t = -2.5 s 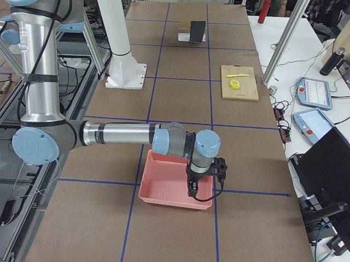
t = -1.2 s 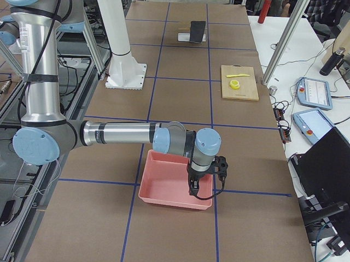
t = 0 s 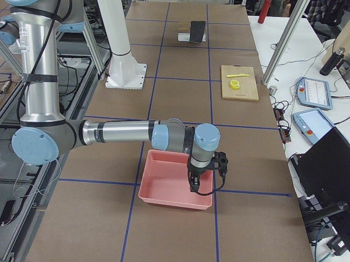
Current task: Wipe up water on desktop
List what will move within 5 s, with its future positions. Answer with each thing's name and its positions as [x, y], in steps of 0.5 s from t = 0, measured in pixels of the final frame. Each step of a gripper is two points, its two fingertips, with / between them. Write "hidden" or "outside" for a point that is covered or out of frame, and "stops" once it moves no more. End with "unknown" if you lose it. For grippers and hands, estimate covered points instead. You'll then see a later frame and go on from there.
robot's left gripper: outside outside outside outside outside outside [203, 3]/[205, 6] [199, 16]/[200, 19] [198, 20]/[199, 23] stops
robot's right gripper: [193, 169]/[192, 188] [193, 166]/[193, 186] [193, 164]/[193, 184] [193, 165]/[193, 184] [194, 166]/[194, 186] [194, 162]/[194, 182] [194, 162]/[195, 182] stops

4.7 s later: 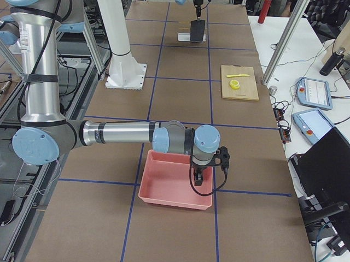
dark grey cloth: [197, 31] [201, 27] [204, 23] [205, 28] [205, 35] [205, 42] [201, 50] [197, 59] [195, 63] stops
robot's left gripper: [197, 22]/[197, 22] [198, 20]/[198, 20] [203, 14]/[203, 14] [211, 15]/[211, 15] [210, 24]/[211, 24] [207, 34]/[207, 34] [200, 44]/[201, 44] [195, 55]/[196, 55] [196, 56]/[197, 56] stops
robot's right gripper: [196, 161]/[196, 180] [197, 159]/[198, 178] [202, 151]/[205, 170] [211, 133]/[219, 149] [218, 95]/[229, 107] [207, 71]/[216, 81] [192, 65]/[200, 74] [189, 62]/[197, 71] [186, 61]/[195, 70] [182, 60]/[191, 69] [182, 61]/[189, 69]

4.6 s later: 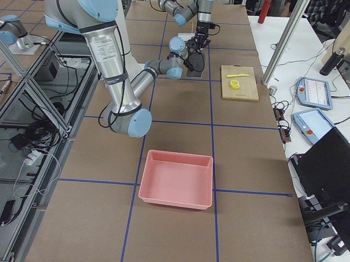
dark grey cloth: [196, 63] [196, 63] [195, 64] [195, 64] [194, 64] [193, 65] [193, 65] [197, 76] [203, 93] [209, 110] [205, 117]
robot's left gripper: [198, 55]/[199, 55] [198, 55]/[199, 55] [198, 55]/[198, 55] [197, 55]/[198, 55] [196, 56]/[197, 56] [196, 56]/[197, 56] [196, 56]/[197, 56] [197, 47]/[206, 48] [204, 32]/[214, 32] [206, 18]/[214, 20] [205, 13]/[210, 17]
robot's right gripper: [182, 60]/[190, 70] [182, 61]/[189, 69] [184, 63]/[188, 67] [184, 62]/[189, 67] [184, 62]/[189, 67] [187, 65]/[187, 65] [187, 64]/[187, 64] [190, 66]/[190, 66] [200, 80]/[201, 80] [208, 103]/[208, 103] [209, 124]/[209, 124]

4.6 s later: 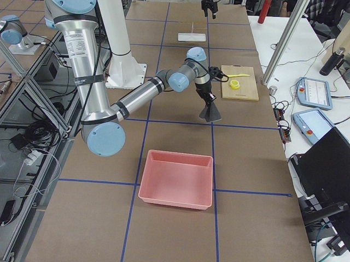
dark grey cloth: [210, 112] [204, 118] [198, 124] [192, 130] [179, 118] [171, 111] [178, 114] [189, 121] [199, 128] [197, 127] [194, 125]
robot's left gripper: [206, 17]/[213, 19] [205, 13]/[210, 17] [204, 12]/[208, 17] [205, 11]/[208, 16] [206, 11]/[209, 16] [206, 11]/[210, 16] [206, 11]/[210, 16] [206, 11]/[210, 16] [206, 11]/[210, 16] [205, 11]/[209, 16] [203, 1]/[203, 8]
robot's right gripper: [208, 106]/[208, 106] [208, 126]/[209, 126] [200, 132]/[200, 132] [185, 124]/[186, 124] [170, 109]/[170, 109] [165, 104]/[165, 104] [180, 113]/[180, 113] [196, 122]/[196, 122] [206, 128]/[206, 128] [202, 127]/[203, 127] [189, 122]/[189, 122]

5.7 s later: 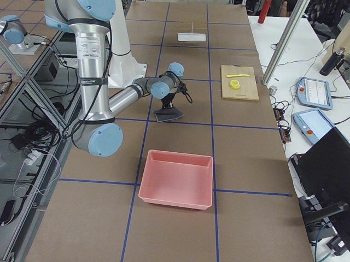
dark grey cloth: [168, 114] [176, 112] [184, 110] [203, 119] [222, 125] [239, 117] [216, 137] [193, 156] [176, 172] [176, 176] [176, 181]
robot's right gripper: [164, 108]/[164, 109] [172, 102]/[172, 102] [191, 107]/[192, 107] [207, 116]/[208, 116] [225, 117]/[225, 118] [237, 109]/[238, 109] [216, 123]/[216, 123] [184, 156]/[184, 156] [174, 163]/[174, 165] [175, 159]/[177, 175] [188, 166]/[192, 185]

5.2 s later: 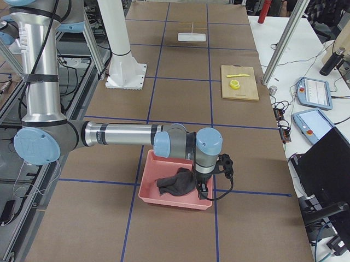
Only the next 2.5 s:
robot's right gripper: [197, 175]/[200, 195] [199, 178]/[199, 199] [203, 169]/[203, 189] [200, 166]/[199, 186] [198, 168]/[197, 188] [197, 169]/[196, 189]

